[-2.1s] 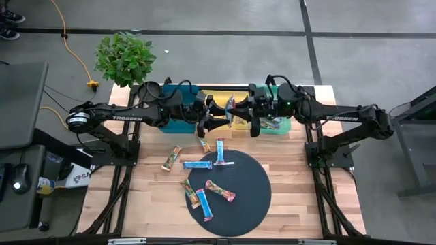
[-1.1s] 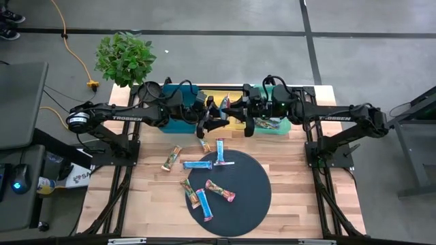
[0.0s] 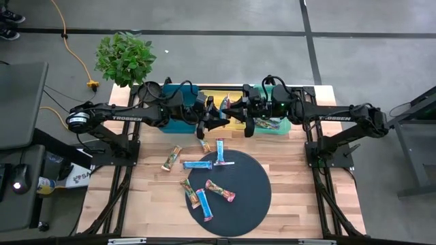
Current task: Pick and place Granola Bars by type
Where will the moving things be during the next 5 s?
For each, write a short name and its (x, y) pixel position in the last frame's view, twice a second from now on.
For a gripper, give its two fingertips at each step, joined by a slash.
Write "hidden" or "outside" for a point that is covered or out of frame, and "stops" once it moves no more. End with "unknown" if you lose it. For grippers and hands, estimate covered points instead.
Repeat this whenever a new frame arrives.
light blue and pink granola bar: (225, 108) (225, 108) (225, 108) (224, 101) (210, 85) (190, 81) hidden (188, 114) stops
robot's left gripper: (231, 117)/(230, 121) (231, 117)/(230, 121) (231, 117)/(230, 121) (232, 114)/(231, 118) (214, 84)/(217, 88) (186, 86)/(190, 88) (184, 106)/(188, 107) (186, 116)/(190, 117) (185, 116)/(192, 119) (186, 108)/(193, 112) (184, 98)/(190, 103)
robot's right gripper: (222, 110)/(222, 109) (222, 111)/(222, 108) (223, 111)/(223, 104) (233, 95)/(234, 86) (241, 97)/(245, 90) (251, 108)/(256, 103) (254, 119)/(258, 113) (254, 119)/(259, 113) (254, 119)/(259, 113) (255, 119)/(260, 114) (260, 117)/(265, 111)

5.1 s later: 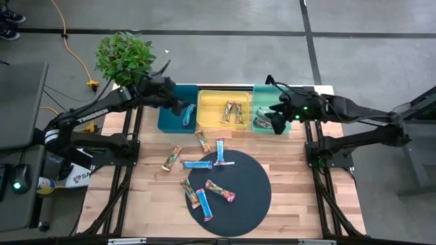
blue granola bar: (198, 165) (198, 165) (198, 165) (198, 165) (198, 165) (198, 165) (198, 165) (198, 165) (198, 165) (198, 164) (203, 153)
robot's left gripper: (185, 100)/(190, 105) (194, 124)/(195, 133) (185, 146)/(184, 155) (187, 154)/(185, 164) (195, 157)/(192, 166) (196, 157)/(194, 166) (194, 162)/(193, 172) (194, 161)/(193, 171) (193, 164)/(192, 171) (193, 165)/(192, 168) (198, 159)/(198, 163)
robot's right gripper: (264, 115)/(268, 109) (277, 125)/(279, 118) (268, 139)/(269, 134) (268, 139)/(269, 134) (268, 140)/(268, 135) (269, 141)/(268, 137) stops

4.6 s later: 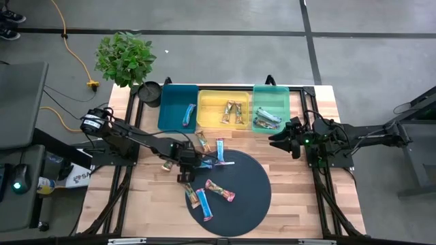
blue granola bar: (198, 164) (204, 150) (211, 131) (216, 121) (217, 120) (219, 119) stops
robot's left gripper: (193, 164)/(193, 167) (199, 156)/(199, 159) (212, 132)/(212, 135) (221, 125)/(220, 129) stops
robot's right gripper: (269, 144)/(268, 139) (269, 144)/(268, 139) (268, 139)/(267, 133) (257, 125)/(258, 117) (232, 125)/(232, 115) (222, 121)/(222, 112) (222, 119)/(222, 110) (217, 120)/(216, 111) (217, 120)/(216, 113) stops

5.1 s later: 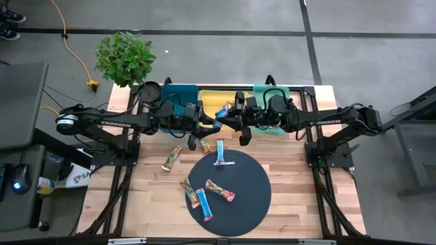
blue granola bar: (220, 118) (220, 116) (224, 102) (250, 83) hidden (279, 88) (277, 91) (274, 98) (271, 102) (270, 105) (271, 107)
robot's left gripper: (221, 124)/(221, 131) (221, 118)/(221, 132) (213, 119)/(217, 132) (211, 118)/(216, 131) stops
robot's right gripper: (217, 119)/(216, 115) (217, 115)/(217, 112) (219, 102)/(219, 99) (244, 80)/(245, 77) (264, 81)/(266, 79) (271, 87)/(273, 85) (269, 86)/(271, 84) (267, 97)/(268, 95) (266, 102)/(267, 101) stops

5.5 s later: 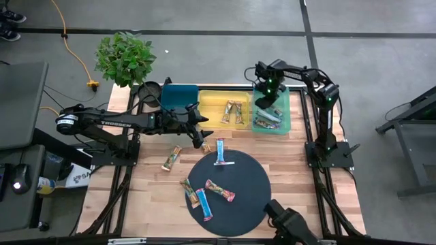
robot's left gripper: (209, 120)/(214, 132) (209, 120)/(214, 132) (209, 120)/(214, 132) (209, 120)/(214, 132) (208, 120)/(213, 132) (191, 114)/(195, 127) (170, 119)/(172, 132) (163, 121)/(165, 134) (162, 123)/(163, 137) stops
robot's right gripper: (268, 108)/(269, 106) (269, 112)/(271, 111) (267, 112)/(271, 108) (259, 93)/(263, 89) (242, 98)/(242, 92) (238, 119)/(238, 110) (239, 126)/(241, 118) (231, 140)/(236, 136) (213, 159)/(216, 153) (218, 186)/(221, 178) (227, 196)/(230, 188)

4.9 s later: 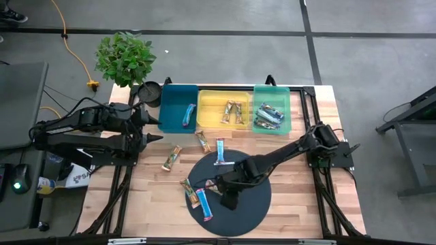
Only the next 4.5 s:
pink and green granola bar: (220, 191) (220, 191) (220, 191) (220, 191) (219, 193) (218, 192) (217, 192) (215, 190) (208, 187) (195, 174)
robot's right gripper: (228, 195)/(231, 187) (228, 197)/(230, 189) (226, 198)/(227, 190) (224, 197)/(224, 188) (223, 199)/(224, 190) (221, 199)/(221, 192) (221, 198)/(222, 194) (219, 197)/(219, 195) (213, 194)/(213, 193) (197, 174)/(197, 172)

